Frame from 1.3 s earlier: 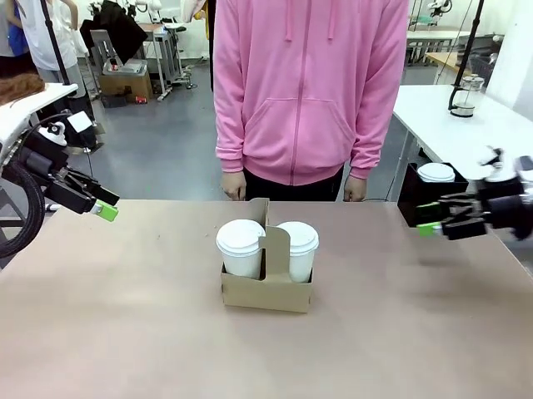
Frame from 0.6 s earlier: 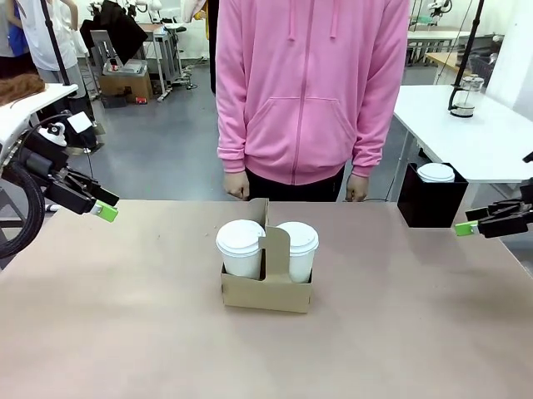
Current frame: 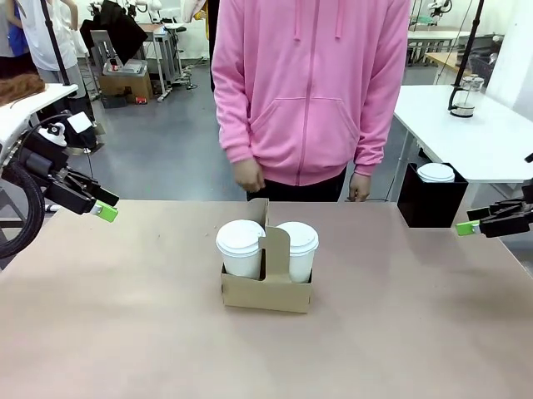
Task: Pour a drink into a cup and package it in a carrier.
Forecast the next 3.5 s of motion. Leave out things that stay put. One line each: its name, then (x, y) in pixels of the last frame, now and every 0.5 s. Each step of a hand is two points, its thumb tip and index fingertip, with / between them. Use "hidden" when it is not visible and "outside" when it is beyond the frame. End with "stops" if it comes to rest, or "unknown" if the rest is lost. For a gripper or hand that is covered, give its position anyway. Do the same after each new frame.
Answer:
brown cardboard cup carrier: (267, 271) (267, 271) (274, 223) (350, 153) (426, 117) (479, 108) stops
white lidded paper cup: (242, 253) (242, 253) (263, 201) (355, 138) (442, 106) (492, 96) stops
white lidded paper cup: (296, 255) (296, 255) (303, 205) hidden (414, 105) (465, 101) (472, 100) (475, 100)
hand on the left: (262, 185)/(256, 190) (274, 199)/(257, 209) (301, 167)/(287, 170) (371, 101)/(372, 107) (441, 76)/(438, 81) (495, 73)/(500, 76) (466, 102)/(463, 110) (413, 143)/(407, 150)
hand on the right: (351, 199)/(357, 201) (352, 193)/(351, 198) (344, 177)/(346, 182) outside outside outside outside outside

